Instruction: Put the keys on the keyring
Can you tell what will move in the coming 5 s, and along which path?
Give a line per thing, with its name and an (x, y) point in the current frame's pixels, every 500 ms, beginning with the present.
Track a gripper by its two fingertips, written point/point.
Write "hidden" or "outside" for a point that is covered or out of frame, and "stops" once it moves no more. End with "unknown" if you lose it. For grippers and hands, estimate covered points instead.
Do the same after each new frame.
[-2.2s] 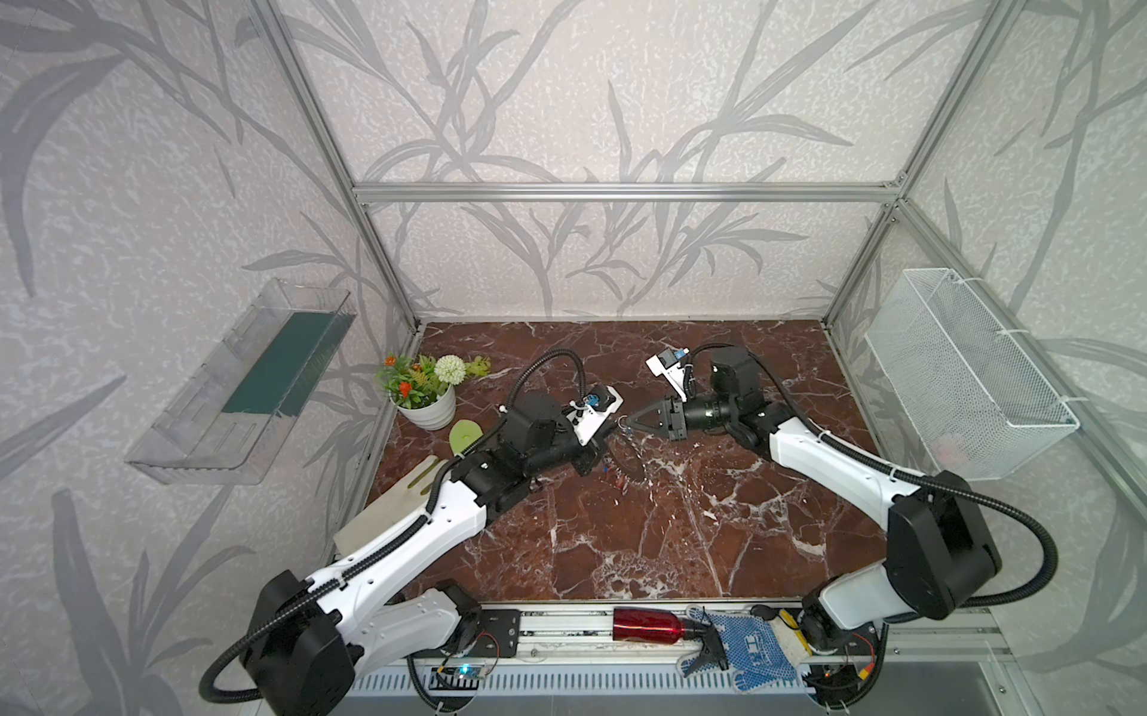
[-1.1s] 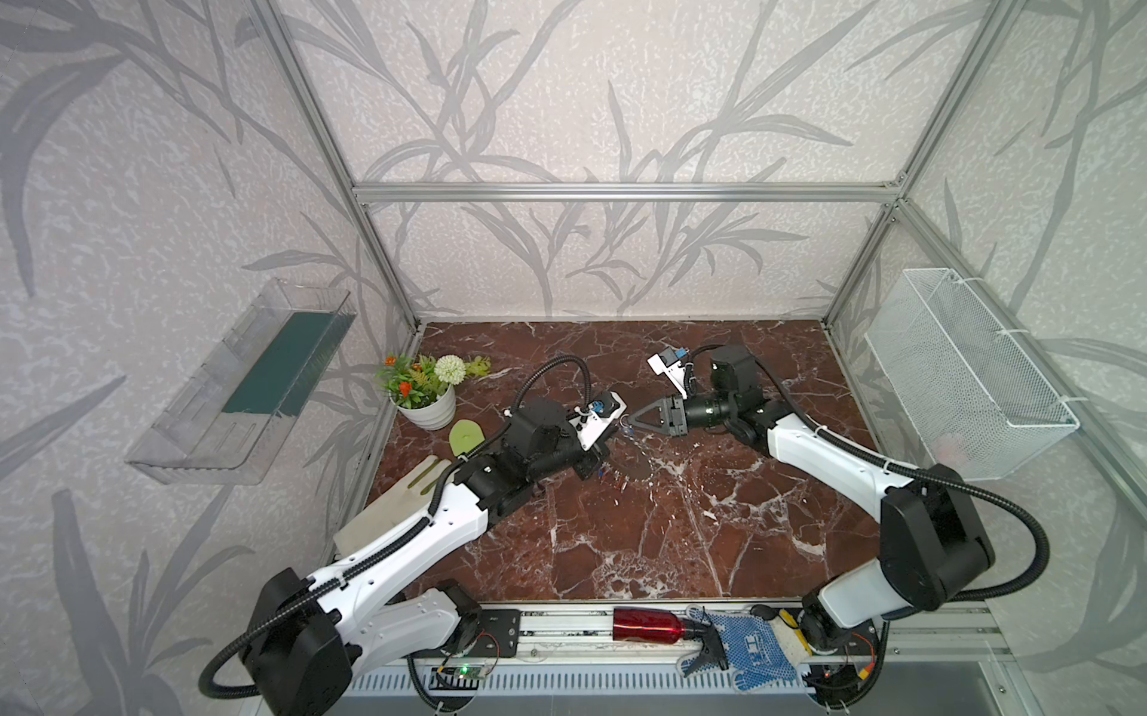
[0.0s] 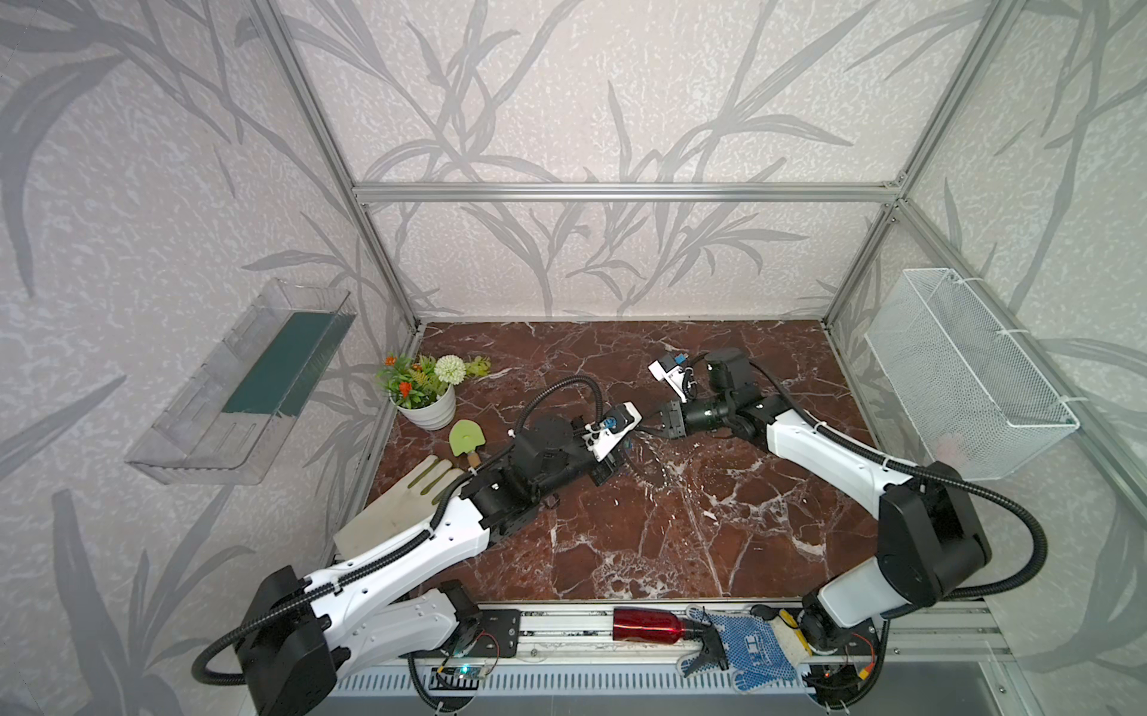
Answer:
large metal keyring with tagged keys: (643, 460) (642, 458) (641, 456) (640, 453) (640, 453) (639, 455) (642, 449) (647, 439) (642, 431) (634, 421) (642, 420)
key with blue tag: (634, 437) (651, 431) (681, 441) (675, 468) (685, 471) stops
left gripper: (633, 431)/(633, 435) (633, 427)/(633, 430) (634, 422)/(634, 426) (631, 421)/(631, 424) (631, 421)/(631, 424) (630, 420)/(630, 423) (630, 412)/(630, 416) (630, 403)/(630, 407) (626, 395)/(626, 399) (622, 383)/(622, 387) (635, 379)/(635, 383)
right gripper: (636, 422)/(636, 426) (651, 417)/(651, 421) (682, 433)/(682, 436) (686, 461)/(686, 465) (693, 465)/(694, 470) (697, 446)/(699, 454) (685, 405)/(686, 414) (661, 370)/(661, 378) (643, 368)/(643, 375) stops

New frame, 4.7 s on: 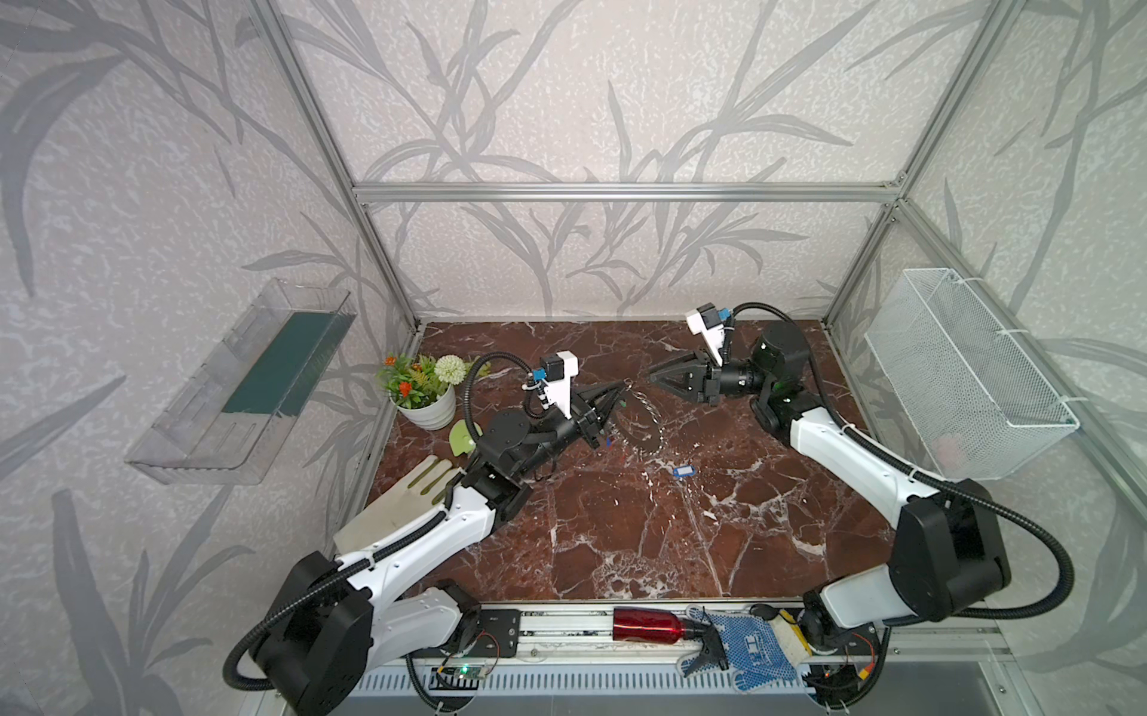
left gripper: (627, 381)/(627, 385) (640, 378)/(640, 381) (642, 378)/(642, 381) (643, 378)/(643, 381) (643, 378)/(643, 381) (641, 375)/(640, 387) (623, 372)/(626, 389) (609, 378)/(619, 396) (617, 388)/(626, 404) (629, 395)/(632, 407) (640, 403)/(638, 410)
right gripper: (649, 369)/(649, 379) (643, 378)/(645, 385) (652, 367)/(652, 376) (647, 372)/(649, 381) (643, 376)/(645, 381) (641, 377)/(642, 381) (639, 379)/(639, 382) (639, 388)/(639, 392) (640, 398)/(640, 401) stops

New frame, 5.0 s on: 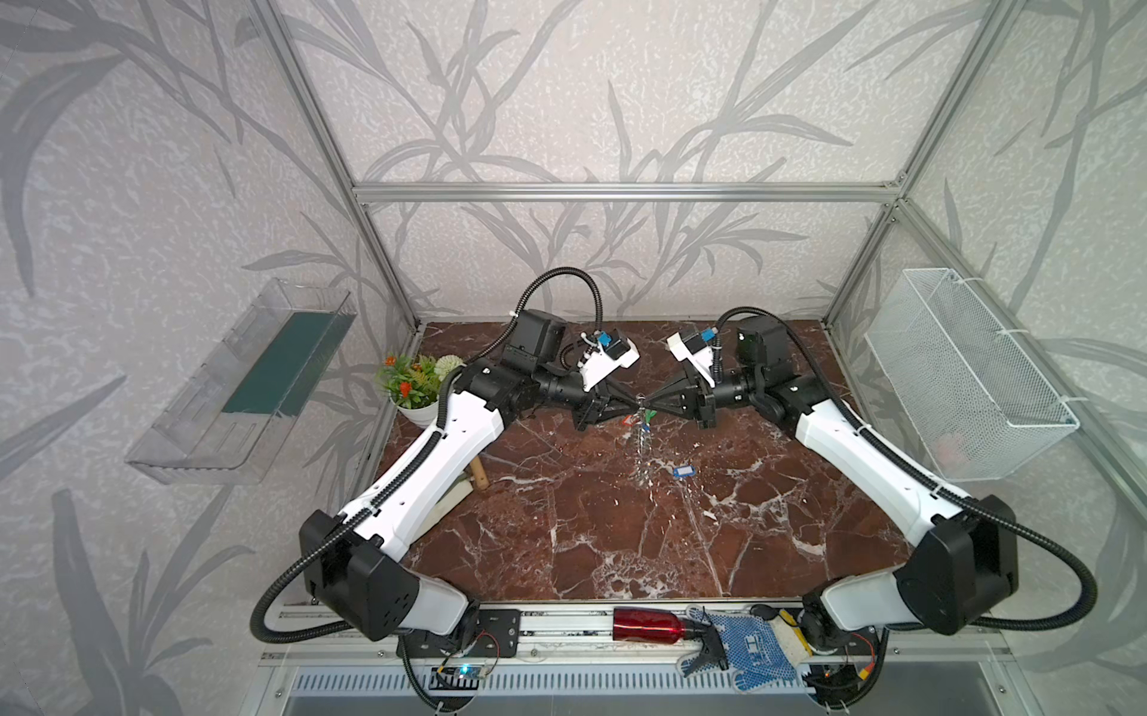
large metal keyring with tagged keys: (643, 444) (643, 445) (642, 448) (643, 442) (647, 431) (628, 426) (610, 428) (609, 430) stops
left gripper: (640, 403)/(638, 410) (642, 403)/(640, 409) (643, 408)/(642, 412) (636, 404)/(636, 408) (634, 394)/(634, 398) (615, 391)/(615, 395) (597, 393)/(598, 397) (594, 396)/(596, 399) (596, 399)/(598, 402) stops
right gripper: (642, 399)/(642, 403) (643, 399)/(643, 403) (643, 392)/(643, 404) (656, 366)/(652, 382) (674, 362)/(661, 377) (690, 386)/(678, 398) (696, 429)/(690, 446) (697, 447)/(691, 468) stops

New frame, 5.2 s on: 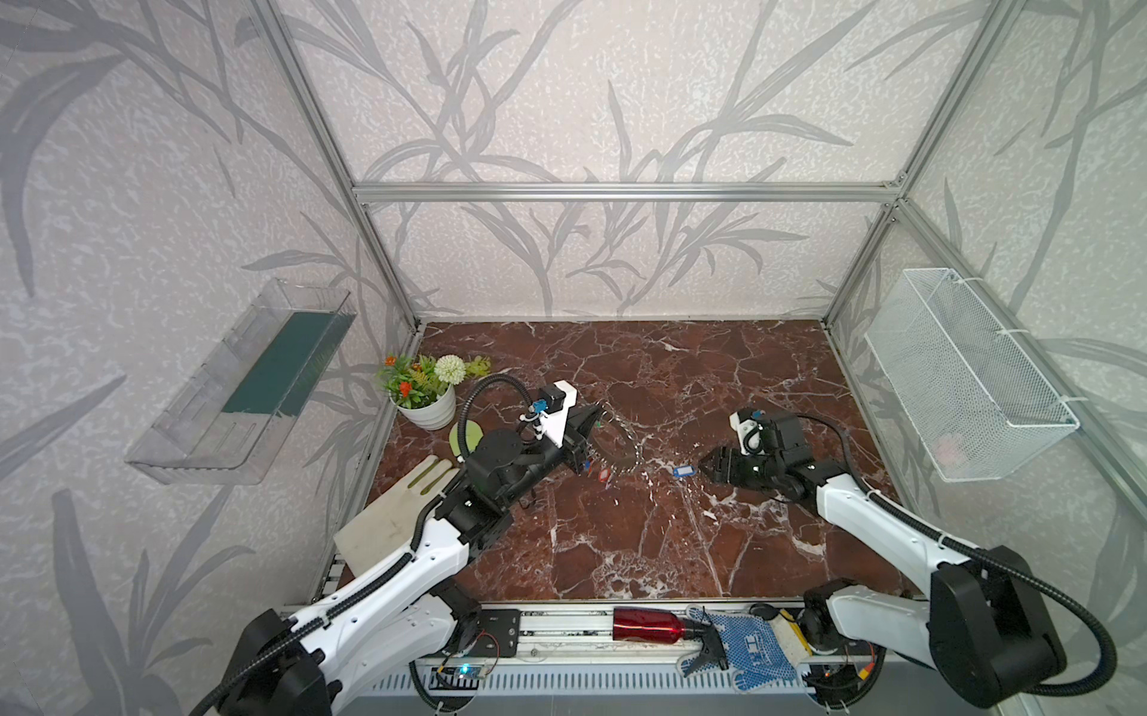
key with blue tag: (686, 471) (686, 471) (686, 471) (686, 471) (686, 471) (686, 471) (686, 471) (686, 471) (685, 471) (695, 440) (688, 407)
right gripper: (704, 453)/(699, 467) (700, 456)/(695, 469) (698, 457)/(694, 469) (696, 459)/(694, 469) (694, 462)/(694, 470) (694, 465)/(694, 471) (694, 467)/(694, 471) (694, 467)/(694, 471) (694, 467)/(694, 471) (695, 430)/(695, 434) (688, 398)/(688, 401)

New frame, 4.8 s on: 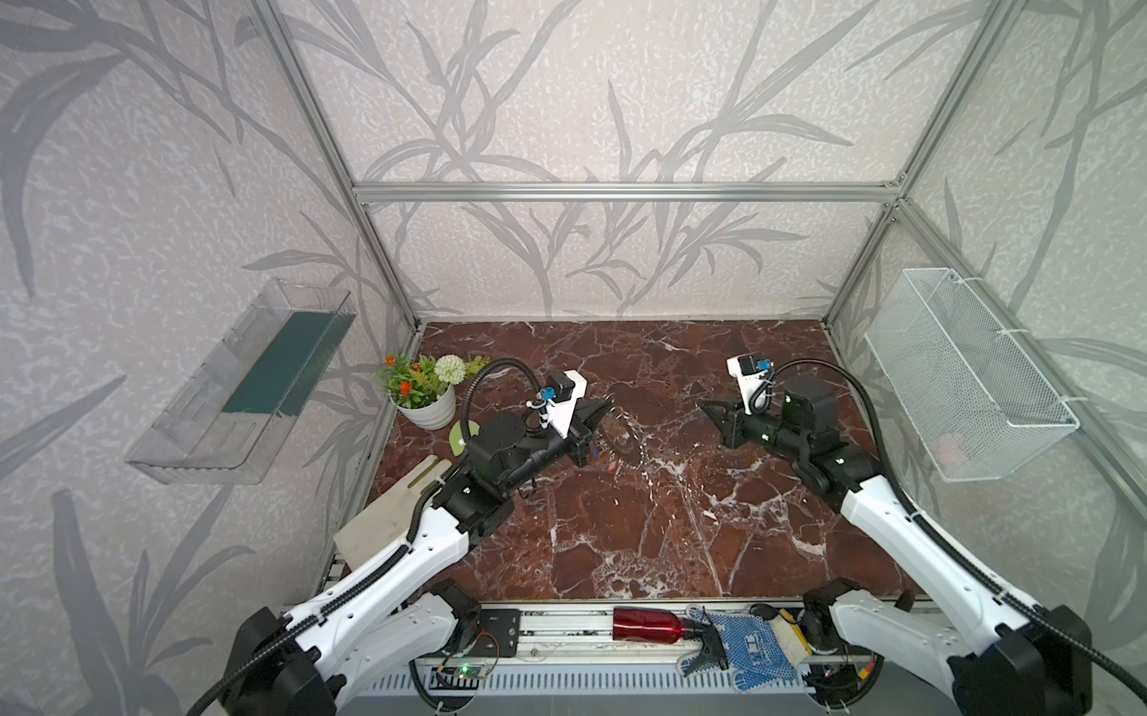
large metal keyring with tagged keys: (622, 439) (634, 446) (637, 451) (640, 452) (644, 452) (643, 452) (640, 451) (641, 448) (642, 444) (647, 441) (651, 433)
key with blue tag: (699, 412) (670, 401) (654, 414) (646, 420) (644, 422) stops
left gripper: (611, 401)/(611, 405) (625, 405)/(625, 408) (634, 410)/(634, 413) (637, 413)/(637, 416) (638, 413)/(638, 417) (636, 413)/(636, 417) (634, 413)/(634, 416) (633, 411)/(633, 415) (633, 410)/(633, 414) (643, 403)/(643, 407) (648, 393)/(648, 396)
right gripper: (697, 403)/(697, 406) (674, 390)/(674, 394) (656, 401)/(656, 405) (647, 406)/(647, 409) (644, 408)/(644, 411) (640, 411)/(640, 414) (638, 411)/(638, 415) (639, 410)/(639, 414) (640, 408)/(640, 414) (649, 404)/(649, 410) (668, 398)/(668, 403)

